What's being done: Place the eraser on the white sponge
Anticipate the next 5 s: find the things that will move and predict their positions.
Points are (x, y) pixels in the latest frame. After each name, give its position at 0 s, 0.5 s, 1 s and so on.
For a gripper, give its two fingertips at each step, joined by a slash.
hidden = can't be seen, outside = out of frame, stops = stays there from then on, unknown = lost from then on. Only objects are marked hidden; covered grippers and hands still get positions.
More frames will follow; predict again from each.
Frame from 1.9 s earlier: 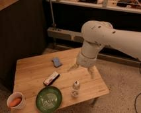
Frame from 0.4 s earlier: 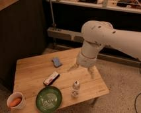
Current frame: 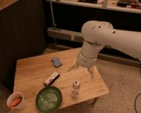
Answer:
robot's right gripper: (70, 71)/(91, 77) (69, 68)/(90, 73) (57, 59)/(77, 65) (57, 59)/(77, 64) (57, 60)/(76, 65) (58, 59)/(77, 65) (49, 58)/(68, 64) (45, 60)/(63, 65) (44, 64)/(60, 69) (41, 68)/(56, 73) (40, 74)/(55, 78)

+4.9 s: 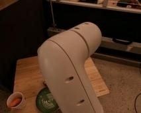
robot's right gripper: (40, 73)/(55, 77) (43, 71)/(57, 76) (43, 70)/(57, 75) (42, 67)/(57, 72) (47, 65)/(62, 69) (50, 65)/(63, 69) (55, 63)/(61, 65) (50, 68)/(55, 63) (50, 77)/(52, 66) (49, 77)/(51, 66) (48, 80)/(43, 65)

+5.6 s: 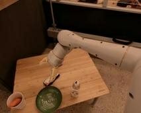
black and white eraser: (52, 79) (52, 79) (52, 79) (52, 79) (52, 79) (52, 79) (52, 79) (52, 79) (52, 79) (52, 78) (52, 66)
robot's right gripper: (49, 80)/(39, 65) (52, 83)/(40, 70) (56, 84)/(46, 72) (56, 77)/(47, 67) (57, 76)/(47, 66) (56, 76)/(45, 67) (56, 82)/(45, 74) (55, 83)/(44, 75) (55, 83)/(48, 78) (50, 78)/(50, 77) (49, 65)/(49, 65)

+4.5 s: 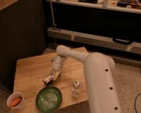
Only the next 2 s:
black and white eraser: (52, 78) (52, 66) (52, 63) (52, 63) (56, 61)
robot's right gripper: (50, 78)/(50, 77) (49, 65)/(49, 65) (50, 62)/(49, 62) (50, 62)/(50, 62) (54, 60)/(54, 60)

